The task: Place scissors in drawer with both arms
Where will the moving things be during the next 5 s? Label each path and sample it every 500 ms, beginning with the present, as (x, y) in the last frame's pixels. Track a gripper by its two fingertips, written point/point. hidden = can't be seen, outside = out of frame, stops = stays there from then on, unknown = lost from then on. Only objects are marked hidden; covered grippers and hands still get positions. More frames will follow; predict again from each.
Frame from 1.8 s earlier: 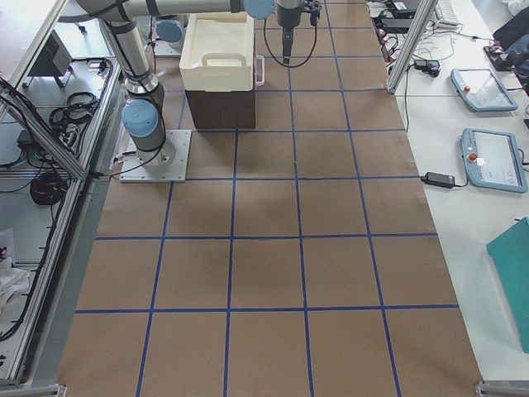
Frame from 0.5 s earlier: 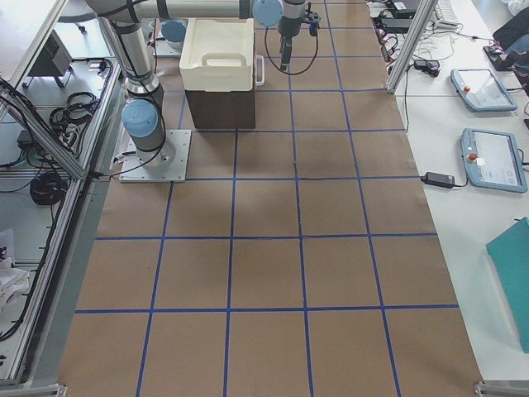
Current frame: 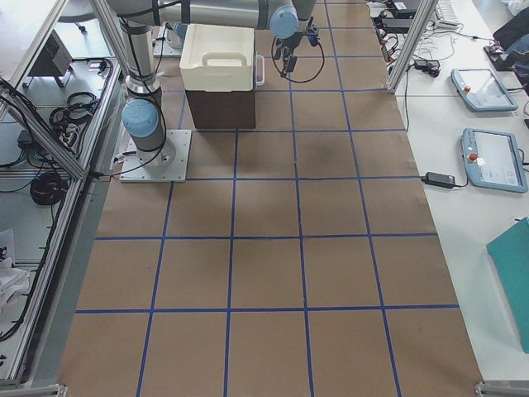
robot's left gripper: outside outside outside (289, 4)/(274, 3) (287, 9)/(273, 8) (288, 12)/(274, 11) (288, 14)/(274, 14) (288, 14)/(274, 14) (286, 15)/(277, 15) stops
robot's right gripper: (277, 61)/(282, 76) (275, 60)/(288, 75) (271, 64)/(289, 75) (265, 68)/(284, 75) (264, 71)/(281, 77) (265, 71)/(281, 76) (264, 71)/(280, 76) (261, 69)/(277, 74) (260, 70)/(276, 76) (260, 73)/(276, 79) (262, 75)/(276, 79)

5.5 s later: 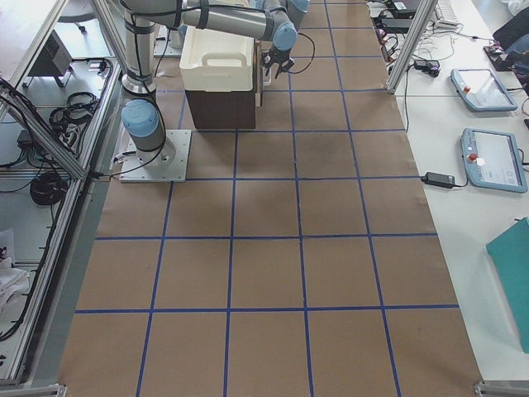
wooden drawer with white handle: (238, 74) (244, 74) (253, 74) (265, 75) (271, 76) (276, 76) stops
robot's left gripper: (287, 9)/(282, 9) (289, 6)/(284, 6) (291, 3)/(286, 2) (292, 1)/(287, 1) (292, 1)/(287, 1) outside outside outside outside (290, 14)/(283, 14) (287, 33)/(280, 34)
robot's right gripper: (266, 76)/(275, 78) (273, 74)/(280, 76) (280, 75)/(288, 76) (293, 76)/(300, 77) (302, 78)/(309, 79) (305, 78)/(312, 79) (306, 77)/(313, 78) (307, 77)/(315, 79) (304, 64)/(321, 69) (300, 52)/(317, 64) (296, 44)/(304, 59)

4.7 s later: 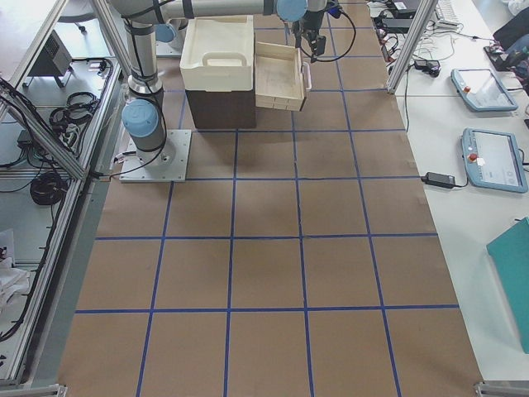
orange-handled scissors: hidden hidden (281, 53) (278, 61) (277, 65) (276, 69) (276, 71) stops
robot's left gripper: (288, 20)/(281, 20) (287, 40)/(280, 40) (284, 55)/(277, 55) (281, 61)/(274, 61) (280, 65)/(273, 65) (279, 67)/(273, 67) (279, 67)/(272, 67) (282, 64)/(270, 64) (289, 44)/(276, 45) (293, 8)/(280, 12) outside
robot's right gripper: (298, 48)/(312, 62) (295, 43)/(301, 58) (294, 42)/(299, 58) (293, 42)/(298, 58) (293, 42)/(298, 58) (293, 42)/(298, 58) (294, 42)/(298, 58) (294, 42)/(299, 58) (294, 43)/(299, 59) (293, 40)/(297, 56) (293, 38)/(298, 54)

